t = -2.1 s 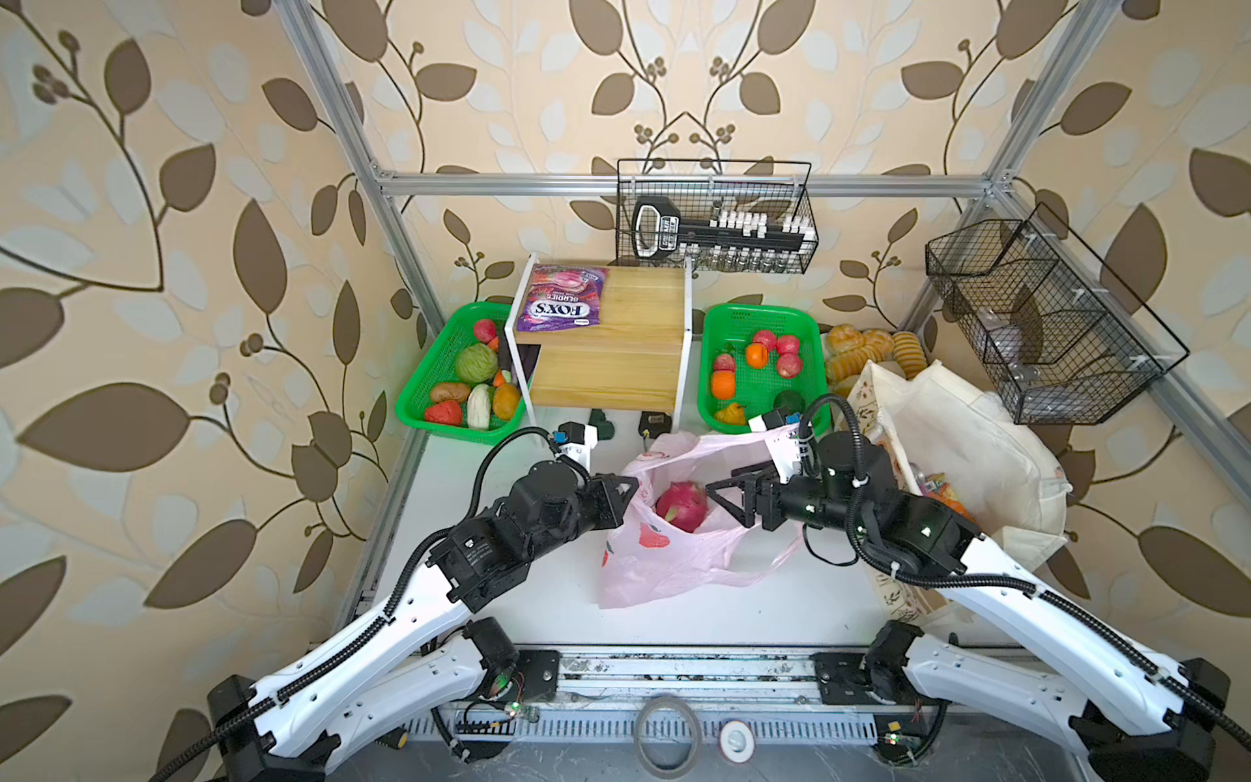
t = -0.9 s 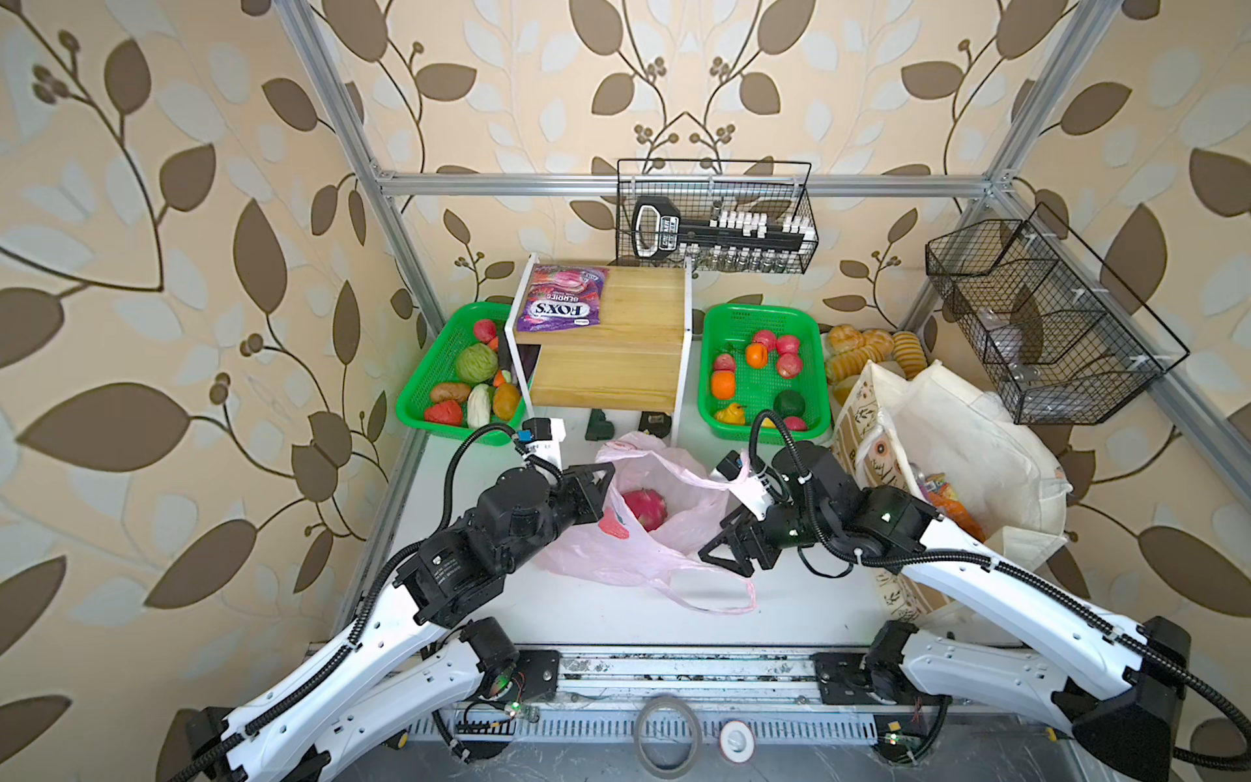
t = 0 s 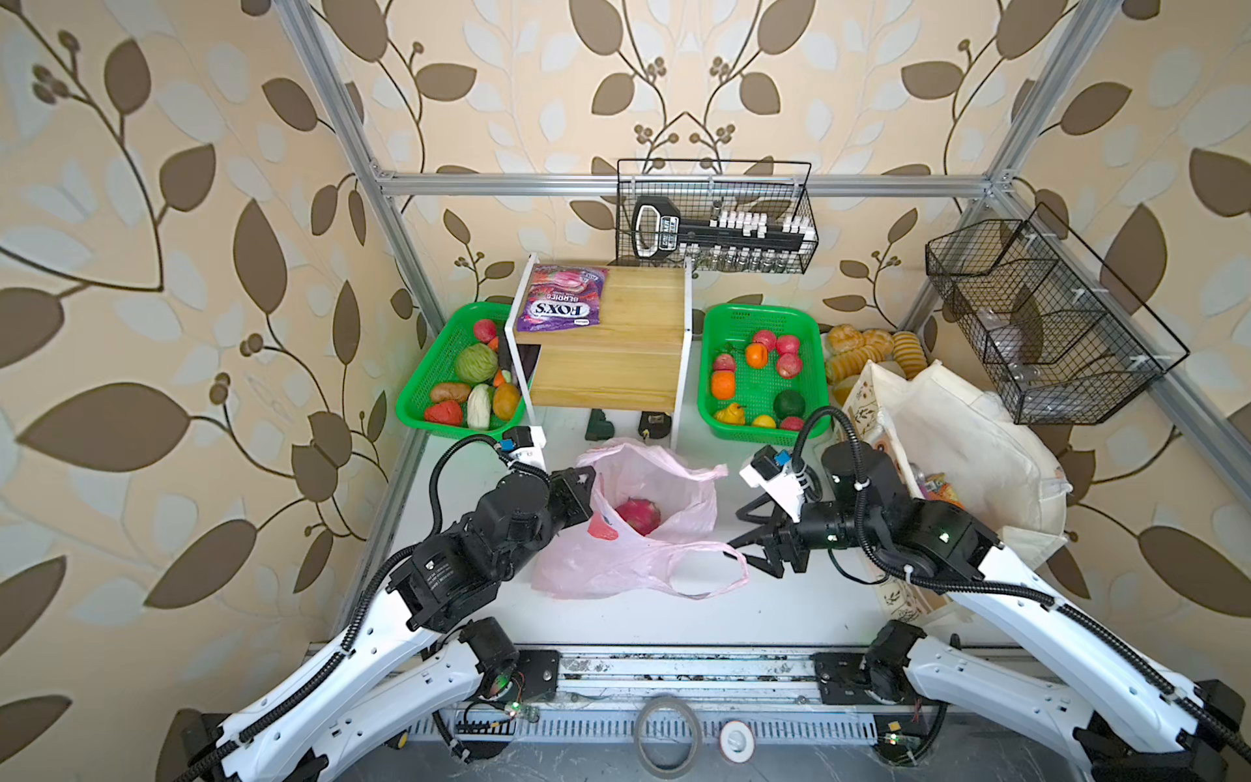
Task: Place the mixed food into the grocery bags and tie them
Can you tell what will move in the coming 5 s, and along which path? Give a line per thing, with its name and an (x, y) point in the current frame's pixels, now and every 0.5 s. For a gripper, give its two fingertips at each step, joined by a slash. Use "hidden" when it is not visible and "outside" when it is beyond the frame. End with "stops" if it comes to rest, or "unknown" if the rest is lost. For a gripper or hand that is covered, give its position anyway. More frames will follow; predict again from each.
yellow pear: (729, 414) (729, 414) (729, 414) (732, 410) (745, 392) (745, 425) (711, 500) (722, 502) (698, 479) (674, 456) hidden
robot's left gripper: (591, 470)/(591, 470) (565, 476)/(565, 476) (579, 481)/(580, 480) (593, 479)/(594, 479) (593, 479)/(594, 479) (589, 481)/(590, 481) (591, 482)/(592, 481) (590, 482)/(591, 482) (598, 481)/(599, 480) stops
robot's right gripper: (725, 550)/(738, 518) (764, 444)/(799, 440) (733, 404)/(764, 406) (723, 412)/(746, 413) (738, 395)/(748, 395) (763, 432)/(771, 432) (716, 504)/(723, 500) (746, 518)/(754, 514) (700, 539)/(706, 533) (684, 450)/(697, 446) (681, 469)/(700, 456)

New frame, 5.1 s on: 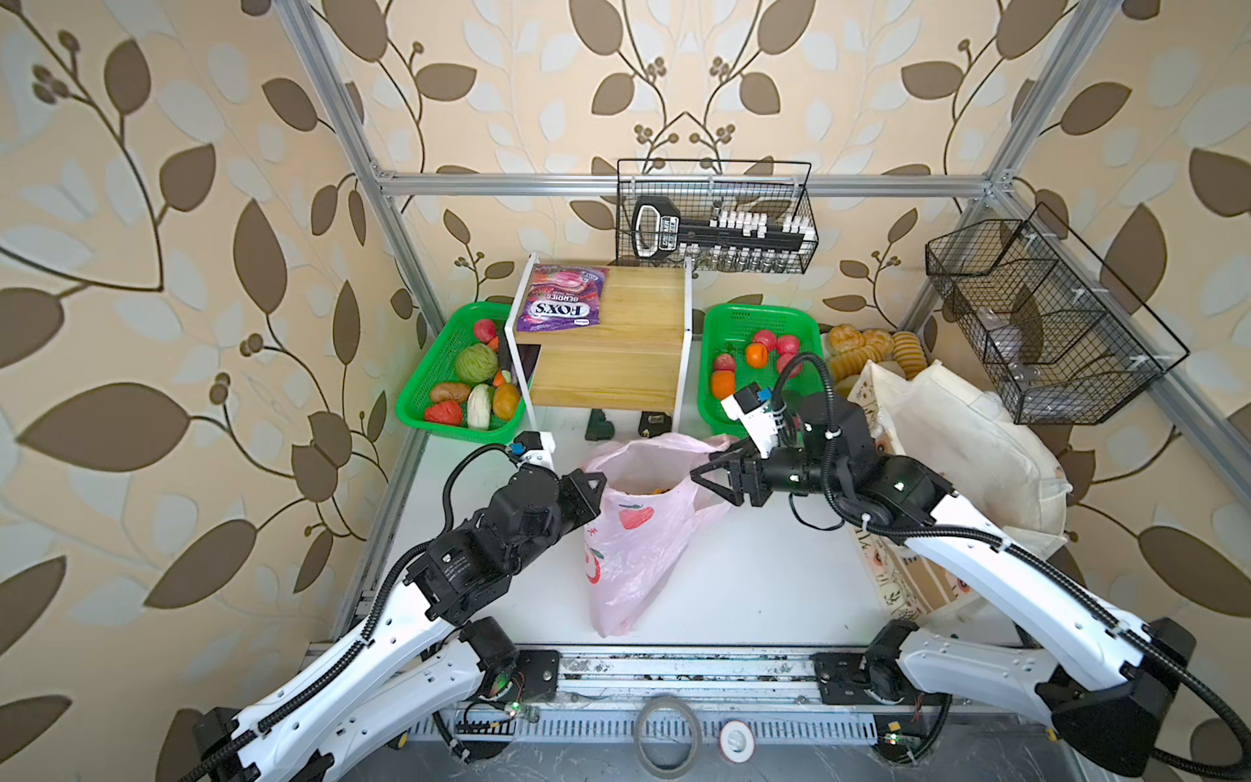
large orange: (723, 385) (723, 385) (723, 385) (723, 385) (723, 385) (724, 385) (725, 383) (723, 383) (727, 383) (749, 390) (760, 426)
robot's right gripper: (692, 475)/(709, 460) (753, 478)/(772, 457) (752, 422)/(781, 422) (719, 391)/(748, 395) (713, 373)/(737, 377) (719, 385)/(735, 387) (724, 360)/(745, 362) (712, 370)/(742, 373) (715, 376)/(736, 380) (742, 367)/(765, 371) (756, 419)/(776, 421)

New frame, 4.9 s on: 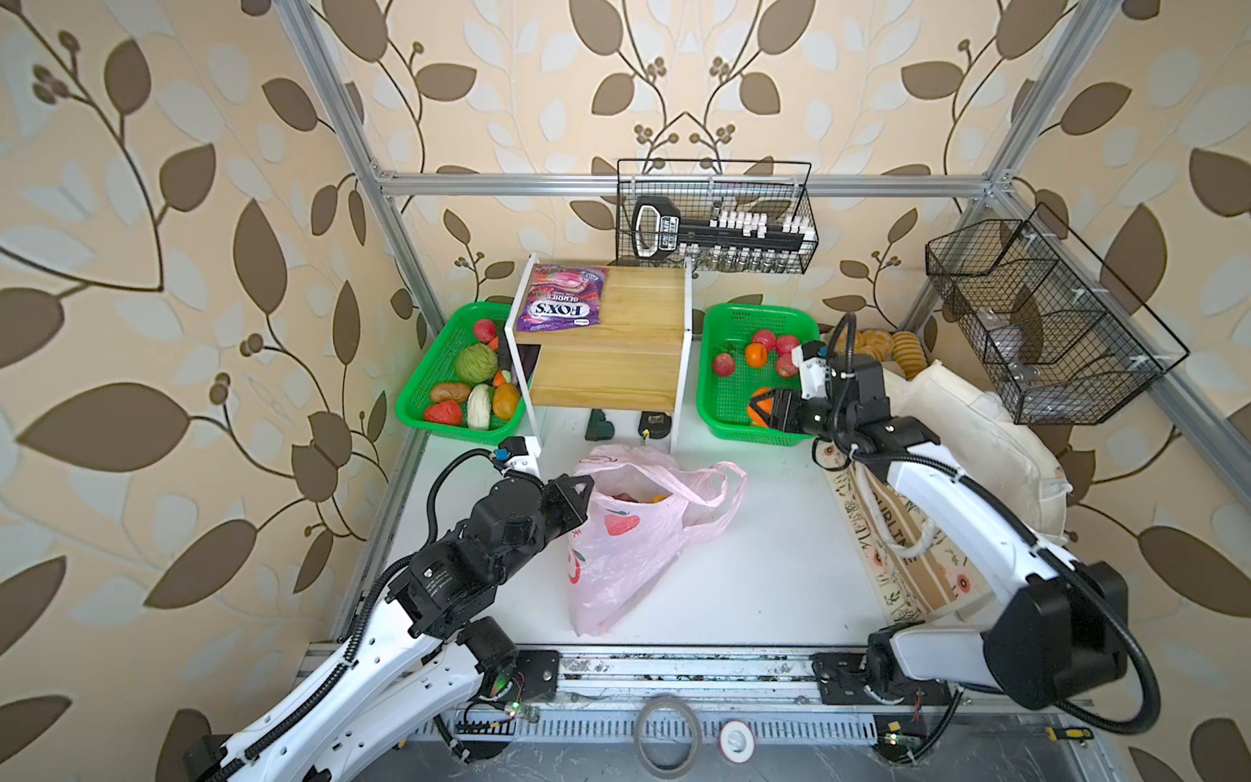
large orange: (764, 409) (747, 475) (739, 497) (692, 500) (651, 488) (643, 497) (649, 510) (649, 509) (648, 508) (647, 507) hidden
robot's left gripper: (590, 480)/(591, 480) (592, 480)/(593, 479) (592, 480)/(593, 479) (598, 479)/(599, 479) (600, 483)/(600, 482) (595, 481)/(596, 481) (593, 482)/(593, 482) (588, 481)/(589, 480) (585, 482)/(585, 482) (570, 473)/(601, 462) (629, 422)/(667, 459)
robot's right gripper: (754, 401)/(776, 404) (737, 471)/(755, 470) (733, 488)/(751, 490) (685, 515)/(699, 508) (632, 480)/(651, 472) (630, 476)/(656, 462) (699, 482)/(726, 464) (748, 495)/(768, 470) (721, 489)/(748, 469) (733, 459)/(734, 458) (734, 453)/(735, 452)

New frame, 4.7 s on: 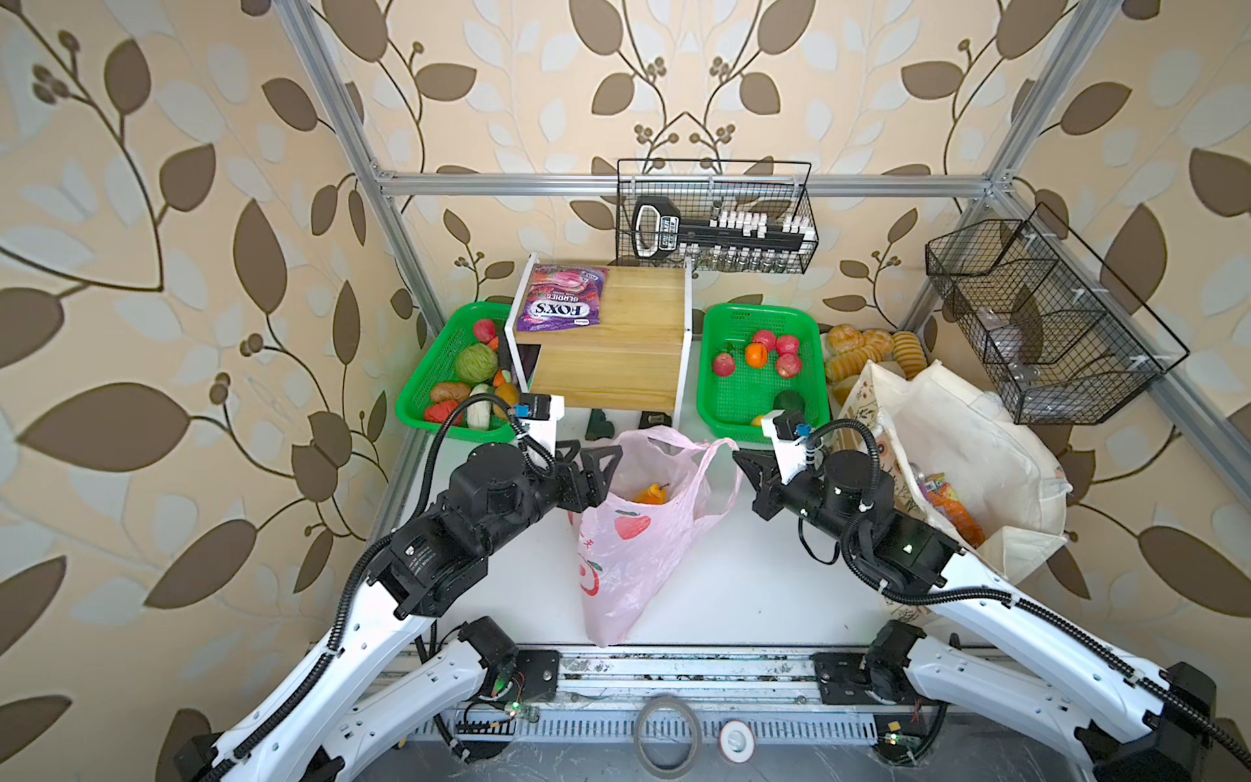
yellow pear: (655, 495) (656, 499) (652, 502) (647, 488) (656, 510) (666, 524) (665, 524) (664, 524) (662, 522) (659, 522) hidden
robot's left gripper: (583, 445)/(622, 451) (655, 425)/(683, 476) (689, 424)/(691, 431) (598, 387)/(599, 388) (562, 452)/(578, 453) (578, 400)/(612, 409) (699, 415)/(719, 425) (704, 423)/(711, 427) (703, 418)/(704, 419) (699, 415)/(700, 416) (689, 408)/(691, 408)
robot's right gripper: (735, 454)/(736, 453) (734, 453)/(735, 452) (735, 454)/(736, 453) (774, 400)/(776, 399) (719, 424)/(720, 423) (709, 420)/(710, 419) (709, 422)/(710, 421) (711, 421)/(712, 420) (712, 445)/(730, 416) (681, 477)/(691, 442) (703, 463)/(720, 433)

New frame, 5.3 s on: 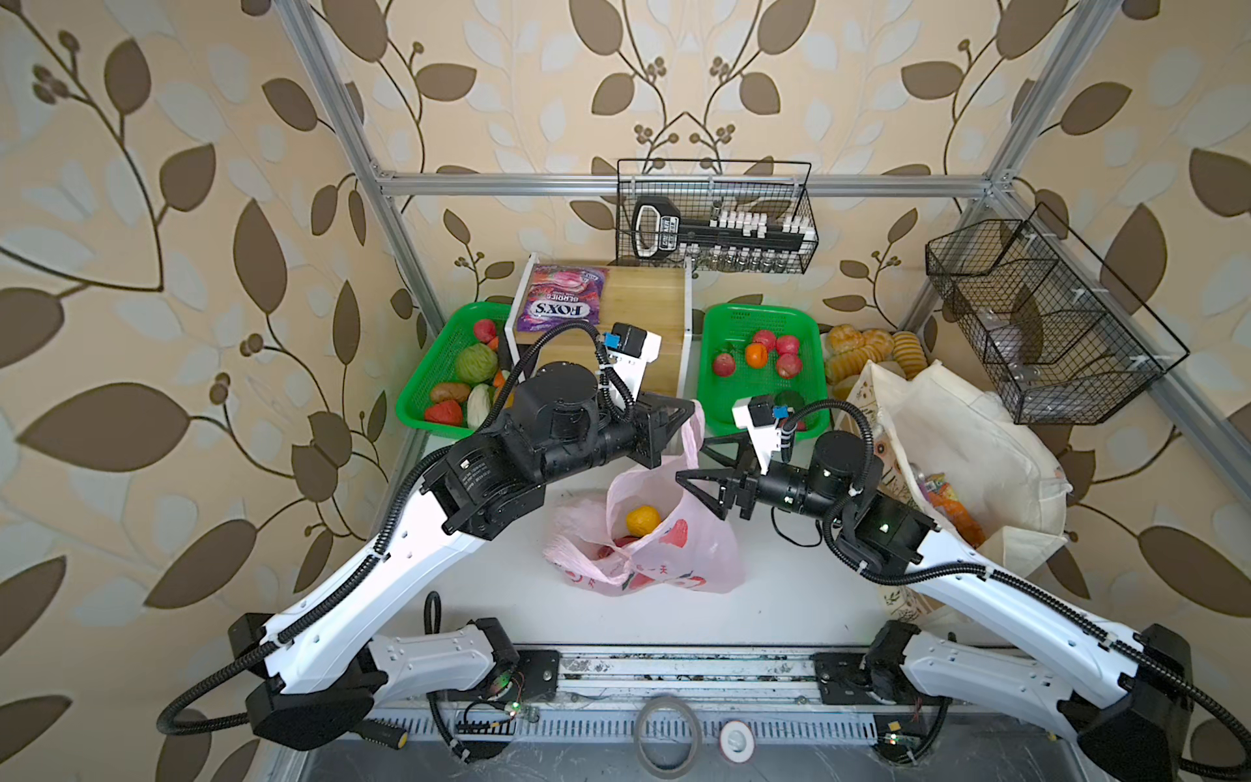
robot's left gripper: (691, 406)/(692, 407) (692, 405)/(693, 405) (692, 405)/(693, 406) (697, 409)/(698, 409) (673, 406)/(701, 416) (593, 438)/(635, 492) (622, 459)/(646, 501) (629, 467)/(631, 471) (659, 433)/(661, 434) (701, 450)/(701, 451) (701, 437)/(701, 438)
robot's right gripper: (678, 475)/(697, 446) (676, 475)/(687, 444) (680, 473)/(682, 452) (676, 466)/(677, 444) (682, 449)/(683, 448) (697, 432)/(698, 431) (698, 427)/(699, 426) (700, 429)/(700, 428) (683, 449)/(684, 448) (665, 456)/(668, 453) (666, 470)/(671, 462)

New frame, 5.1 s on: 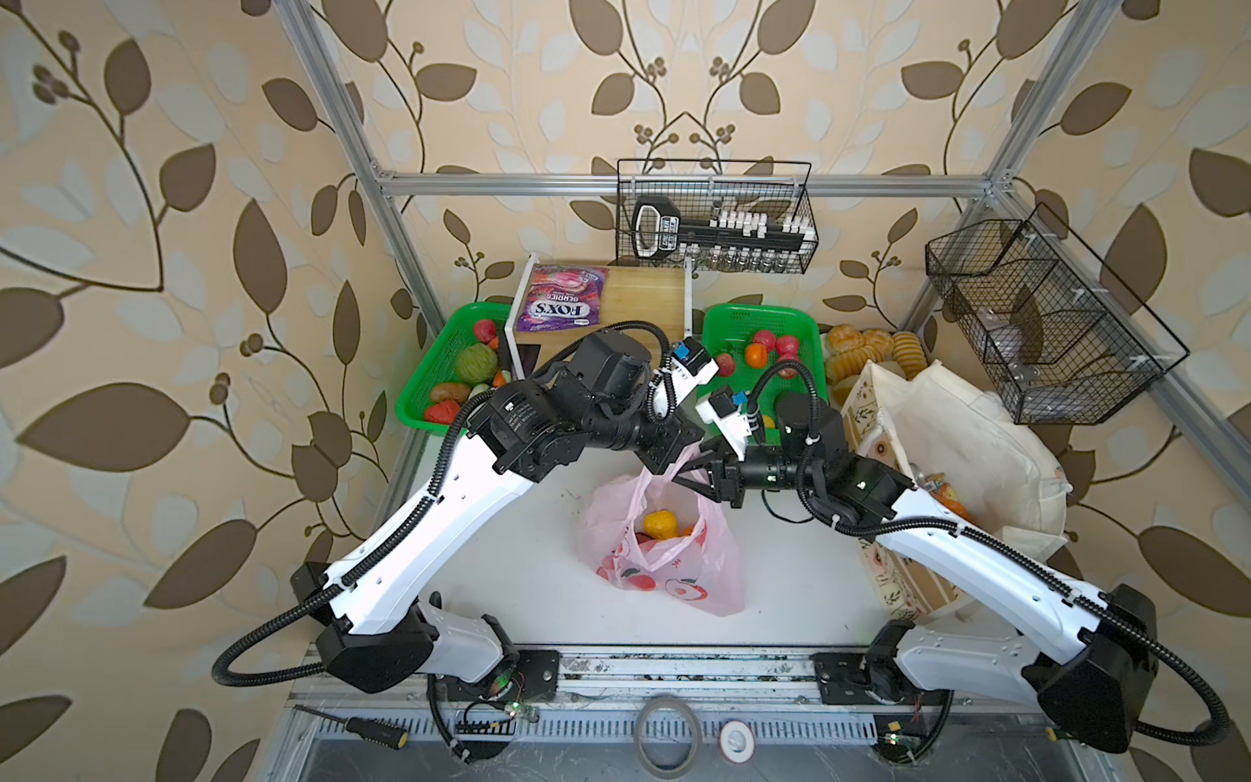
robot's left gripper: (701, 434)/(702, 435) (703, 433)/(704, 434) (703, 432)/(704, 432) (705, 428)/(706, 429) (708, 435)/(709, 435) (724, 450)/(725, 451) (723, 451)/(724, 452) (723, 438)/(724, 439) (686, 414)/(722, 447) (629, 432)/(667, 484) (608, 459)/(637, 510)
robot's right gripper: (668, 475)/(674, 463) (667, 481)/(677, 456) (709, 473)/(734, 451) (710, 473)/(737, 461) (716, 458)/(718, 458) (678, 474)/(682, 470) (675, 489)/(685, 470) (708, 473)/(732, 459) (726, 460)/(727, 459) (719, 452)/(720, 452) (704, 446)/(705, 446)

